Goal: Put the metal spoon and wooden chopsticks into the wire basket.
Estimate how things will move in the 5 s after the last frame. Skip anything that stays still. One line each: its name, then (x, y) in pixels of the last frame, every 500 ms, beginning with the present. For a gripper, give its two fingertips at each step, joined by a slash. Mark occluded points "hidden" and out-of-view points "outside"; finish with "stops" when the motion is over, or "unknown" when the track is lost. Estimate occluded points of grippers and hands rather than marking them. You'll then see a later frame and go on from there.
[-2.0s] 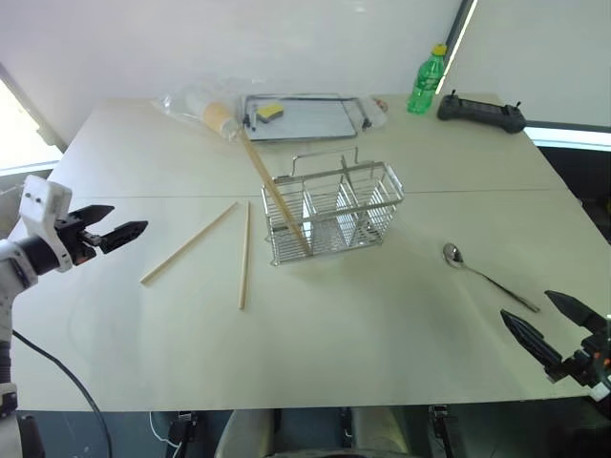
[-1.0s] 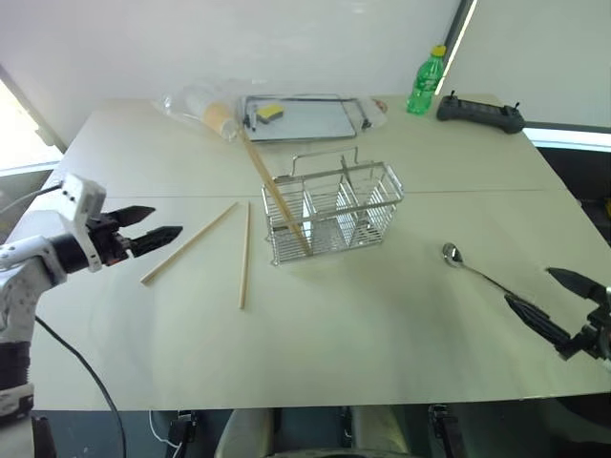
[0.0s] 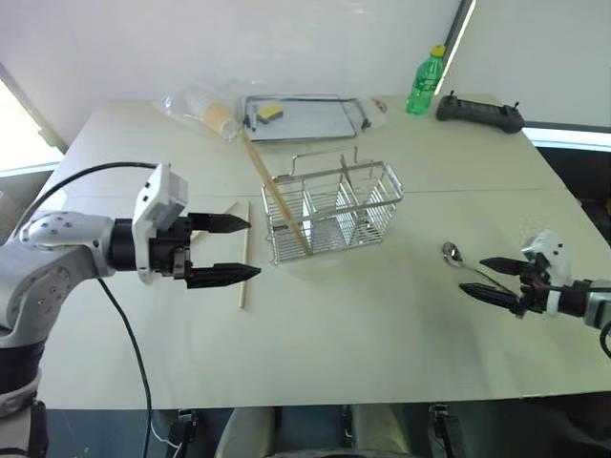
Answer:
metal spoon: (488, 277) (486, 280) (484, 283) (464, 212) (430, 91) (379, 167) (361, 210) (366, 217) (376, 219) stops
left gripper: (251, 225)/(262, 270) (254, 231)/(261, 278) (257, 236)/(261, 287) (256, 218)/(264, 265) (255, 186)/(271, 228) (252, 181)/(270, 223) (250, 173)/(270, 214) (214, 168)/(235, 201) (187, 209)/(204, 236) (222, 195)/(240, 219) (226, 200)/(238, 212)
right gripper: (479, 261)/(458, 285) (478, 268)/(464, 283) (476, 275)/(470, 281) (459, 207)/(455, 212) (430, 90)/(425, 95) (391, 99)/(361, 110) (410, 93)/(366, 108) (485, 102)/(452, 146) (431, 236)/(415, 285) (434, 258)/(418, 311) (444, 259)/(421, 308)

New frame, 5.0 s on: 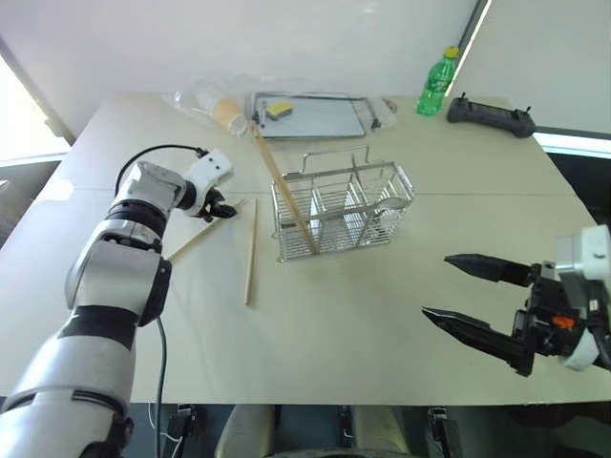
wooden chopstick: (195, 239) (195, 239) (195, 239) (194, 235) (185, 122) (253, 72) (307, 126) (314, 188) stops
left gripper: (226, 200)/(238, 212) (224, 206)/(230, 212) (226, 211)/(232, 217) (225, 208)/(231, 213) (191, 81)/(194, 85) (246, 10)/(253, 11) (317, 43)/(331, 48) (270, 27)/(311, 34) (204, 29)/(243, 30) (224, 101)/(255, 106) (245, 173)/(267, 182)
right gripper: (444, 259)/(421, 308) (449, 254)/(426, 304) (454, 245)/(428, 292) (453, 247)/(429, 293) (453, 249)/(429, 295) (450, 246)/(426, 290) (453, 244)/(427, 285) (452, 244)/(426, 284) (449, 245)/(423, 285) (446, 244)/(419, 284) (443, 243)/(414, 283)

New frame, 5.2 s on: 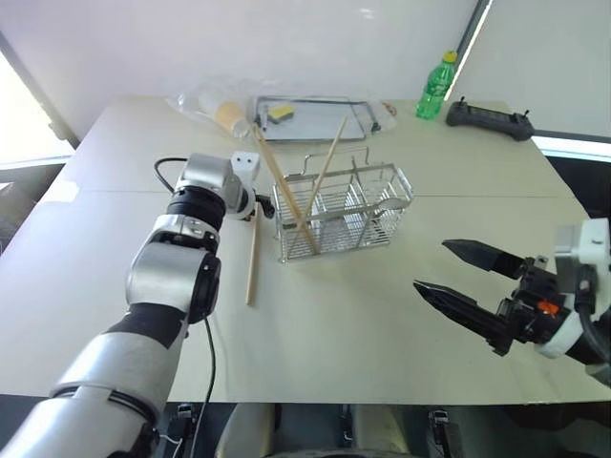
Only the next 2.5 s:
wooden chopstick: (252, 252) (244, 245) (222, 146) (240, 39) (309, 135) (309, 183)
left gripper: (253, 201)/(272, 212) (247, 203)/(256, 207) (242, 199)/(248, 202) outside (309, 44)/(326, 49) (264, 95)/(283, 127)
right gripper: (442, 242)/(412, 282) (443, 248)/(414, 286) (446, 255)/(418, 294) (453, 260)/(426, 299) (456, 256)/(430, 294) (484, 243)/(457, 283)

